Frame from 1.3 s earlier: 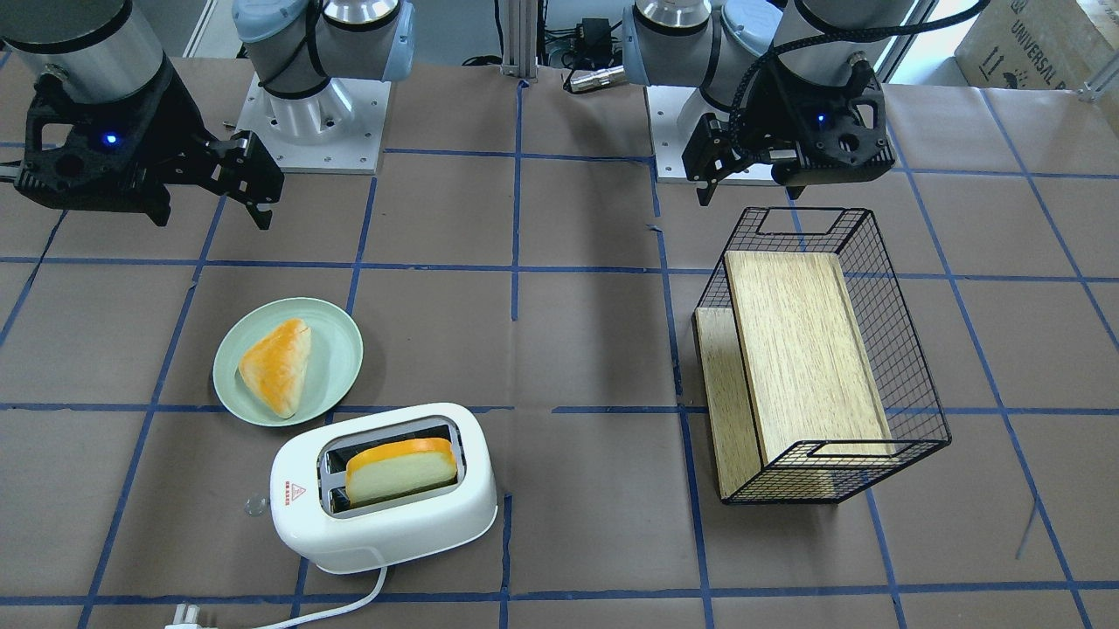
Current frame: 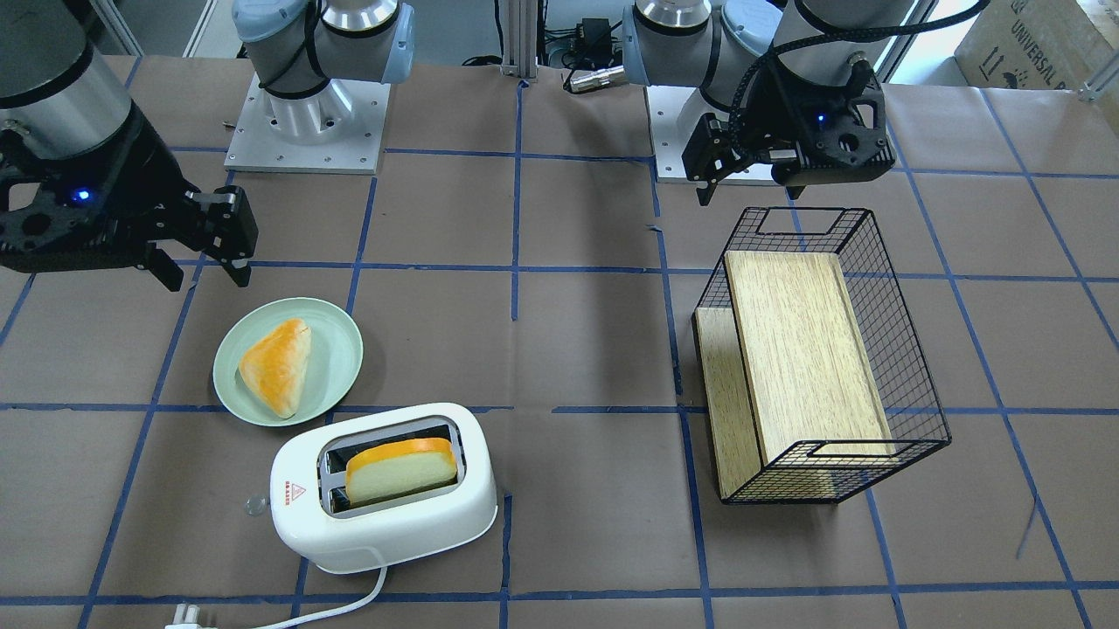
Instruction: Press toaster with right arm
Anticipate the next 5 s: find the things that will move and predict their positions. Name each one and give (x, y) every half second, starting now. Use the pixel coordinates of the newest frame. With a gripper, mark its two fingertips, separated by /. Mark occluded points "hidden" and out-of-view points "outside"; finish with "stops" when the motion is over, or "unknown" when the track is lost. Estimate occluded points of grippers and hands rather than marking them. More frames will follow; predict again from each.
left gripper: (241, 283)/(175, 288) (241, 349)/(197, 349) (241, 415)/(220, 410) (242, 474)/(239, 466) (247, 503)/(245, 495) (255, 506)/(253, 497) (262, 508)/(260, 500) (268, 511)/(266, 502) (270, 513)/(268, 504) (272, 515)/(270, 506) (273, 485)/(274, 474)

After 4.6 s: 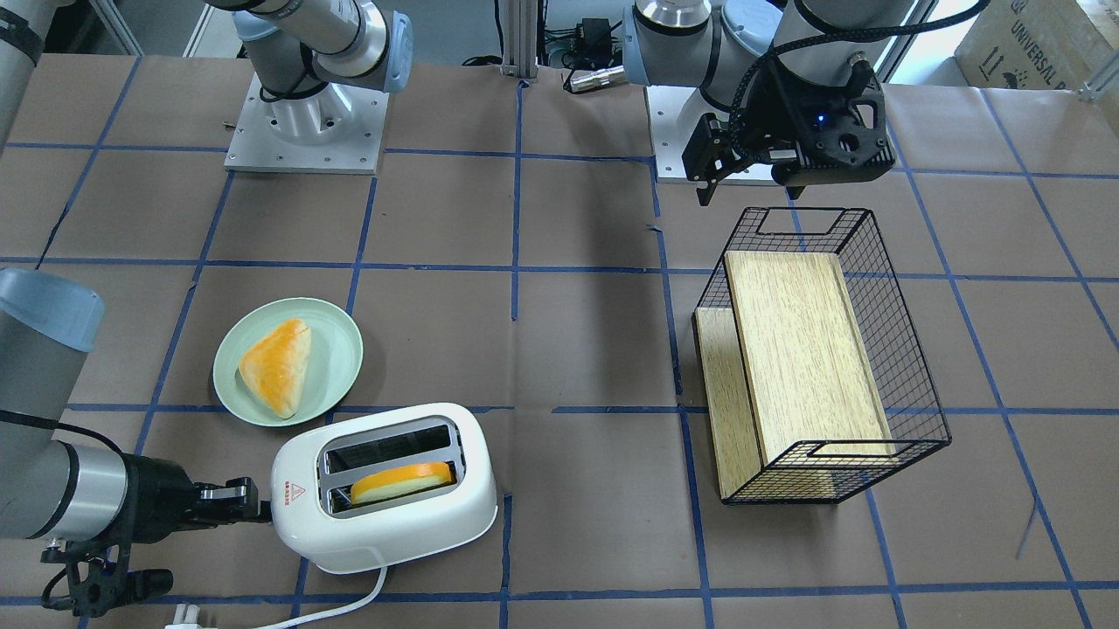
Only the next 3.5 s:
left gripper: (273, 515)/(271, 507) (273, 474)/(275, 462) (273, 433)/(279, 418) (278, 378)/(281, 363) (285, 320)/(283, 305) (290, 273)/(285, 259) (288, 267)/(282, 254) (286, 260)/(280, 248)

